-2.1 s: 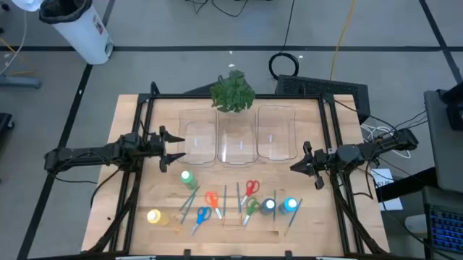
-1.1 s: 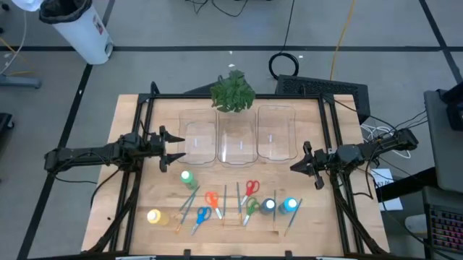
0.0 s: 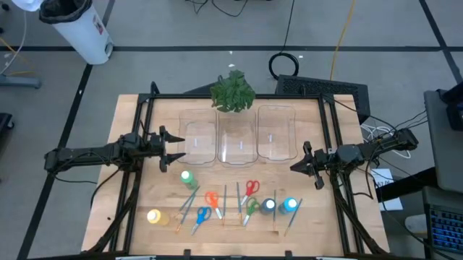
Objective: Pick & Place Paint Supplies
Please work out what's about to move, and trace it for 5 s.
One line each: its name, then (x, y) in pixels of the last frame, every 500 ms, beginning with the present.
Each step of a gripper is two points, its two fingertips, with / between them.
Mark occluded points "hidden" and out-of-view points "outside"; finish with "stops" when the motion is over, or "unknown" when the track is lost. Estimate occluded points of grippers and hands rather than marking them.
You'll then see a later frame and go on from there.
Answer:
robot's right gripper: (289, 171)/(289, 170) (289, 171)/(289, 170) (289, 171)/(289, 170) (289, 171)/(289, 170) (289, 171)/(289, 170) (292, 167)/(292, 166) (303, 152)/(303, 150) (286, 187)/(279, 170) (285, 212)/(279, 194) (291, 214)/(286, 197) (291, 209)/(288, 194)

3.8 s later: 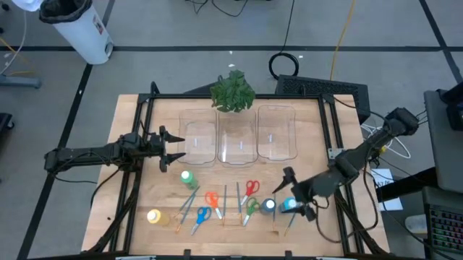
light blue paint bottle: (288, 206) (288, 206) (288, 206) (288, 206) (288, 206) (288, 205) (287, 203) (285, 192) (276, 150) (270, 119) (267, 114)
robot's right gripper: (282, 212)/(273, 194) (290, 214)/(285, 197) (291, 211)/(287, 194) (291, 208)/(288, 195) (291, 209)/(289, 199) (291, 209)/(289, 201) (292, 204)/(291, 199) (293, 192)/(291, 186) (284, 148)/(285, 143) (273, 110)/(275, 106) (266, 108)/(268, 105)

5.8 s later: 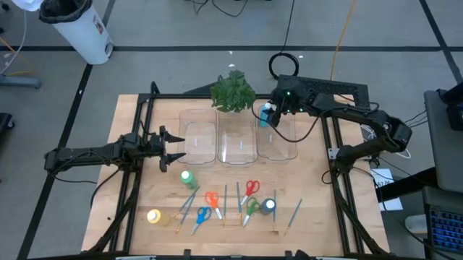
robot's right gripper: (263, 110)/(268, 102) (271, 115)/(274, 105) (270, 163)/(268, 152) (274, 205)/(268, 194) (272, 211)/(266, 201) (271, 212)/(265, 201) (274, 204)/(269, 193) (281, 199)/(277, 188) (282, 198)/(277, 189) (279, 211)/(273, 199) (270, 213)/(266, 198)

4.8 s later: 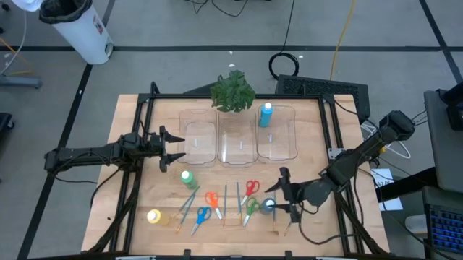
robot's right gripper: (268, 206)/(266, 193) (269, 212)/(266, 197) (269, 211)/(267, 200) (262, 217)/(259, 203) (255, 227)/(247, 212) (255, 208)/(257, 198) (263, 205)/(264, 204) (267, 211)/(270, 201) (269, 211)/(272, 200) (272, 212)/(272, 202) (270, 207)/(270, 201)

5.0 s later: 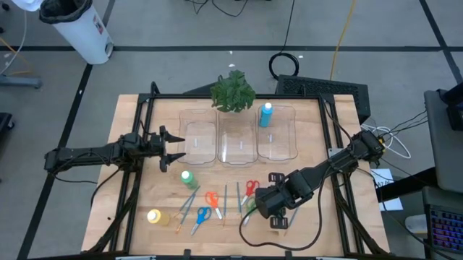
robot's right gripper: (270, 207)/(270, 201) (274, 208)/(271, 202) (276, 209)/(272, 204) (274, 209)/(269, 200) (272, 210)/(268, 200) (245, 220)/(242, 209) (265, 210)/(265, 196) (268, 208)/(269, 196) (271, 207)/(271, 201) (276, 208)/(272, 202) (266, 208)/(262, 199)

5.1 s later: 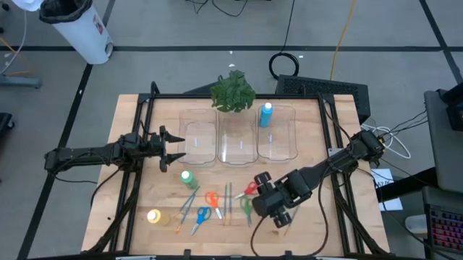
robot's right gripper: (265, 209)/(261, 199) (266, 210)/(261, 199) (269, 200)/(266, 188) (266, 209)/(262, 198) (263, 210)/(259, 199) stops

